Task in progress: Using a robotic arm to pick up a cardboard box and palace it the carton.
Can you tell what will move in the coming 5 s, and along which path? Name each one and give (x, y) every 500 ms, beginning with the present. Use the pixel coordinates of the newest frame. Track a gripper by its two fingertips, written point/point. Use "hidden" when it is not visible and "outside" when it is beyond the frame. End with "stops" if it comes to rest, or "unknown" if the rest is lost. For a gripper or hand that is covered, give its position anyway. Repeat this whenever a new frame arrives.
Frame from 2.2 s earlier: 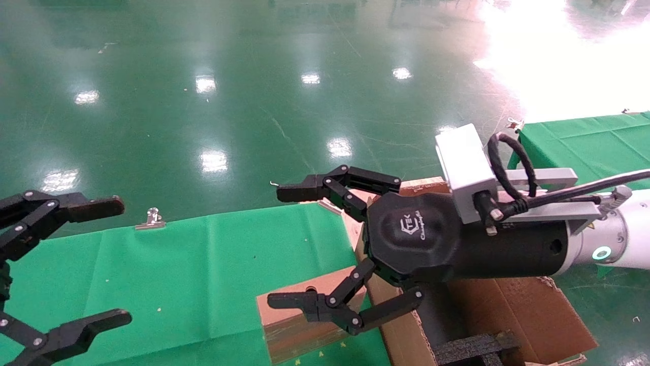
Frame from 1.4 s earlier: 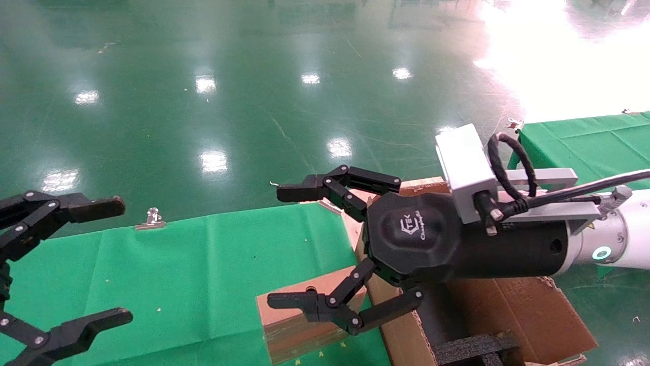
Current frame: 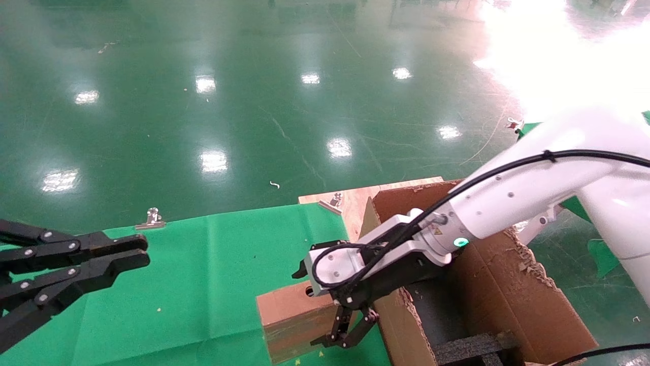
small cardboard box: (310, 315) (310, 315) (310, 315) (310, 315) (310, 309) (316, 236) (341, 184) (415, 187) (489, 222) (496, 248) (495, 250)
robot's left gripper: (72, 274)/(71, 257) (72, 268)/(72, 263) (72, 274)/(71, 258) (68, 294)/(64, 242) (54, 319)/(49, 228) (47, 328)/(43, 224) stops
robot's right gripper: (316, 337)/(299, 285) (326, 326)/(305, 280) (324, 324)/(304, 280) (321, 321)/(305, 287) (314, 302)/(306, 283) (315, 225)/(310, 210) (335, 183)/(329, 167) (424, 171)/(420, 156) (494, 216)/(490, 202) (498, 233)/(500, 221) (500, 235)/(507, 228)

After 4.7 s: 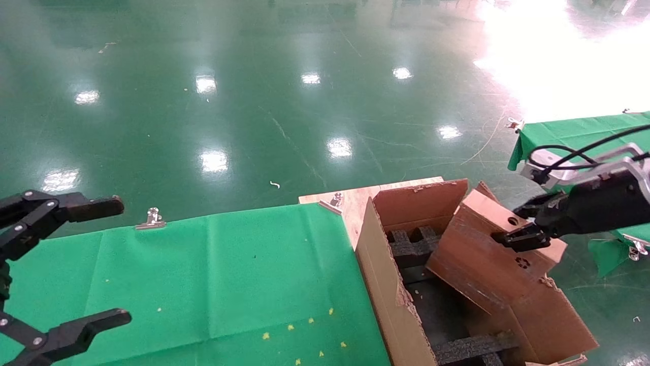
small cardboard box: (494, 250) (496, 250) (501, 254) (505, 259) (507, 265) (505, 270) (499, 274) (491, 280) (487, 286) (484, 291) (482, 293)
robot's right gripper: (497, 233)/(502, 224) (501, 234)/(508, 228) (503, 237)/(510, 230) (509, 242)/(518, 237) (513, 249)/(523, 245) (507, 254)/(515, 250) (500, 258)/(507, 255) (488, 269)/(495, 266) (484, 280)/(490, 277) (481, 289)/(487, 286) (479, 292)/(486, 289)

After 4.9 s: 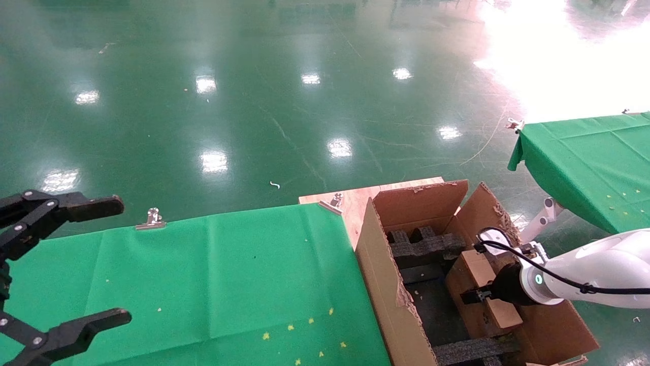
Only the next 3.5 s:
small cardboard box: (482, 293) (482, 293) (476, 291) (466, 296) stops
robot's right gripper: (479, 292)/(486, 289) (478, 293)/(490, 288) (478, 292)/(500, 281) (449, 247)/(479, 235) (395, 191)/(426, 180) (377, 192)/(407, 181) (338, 214)/(366, 196) (297, 239)/(321, 209)

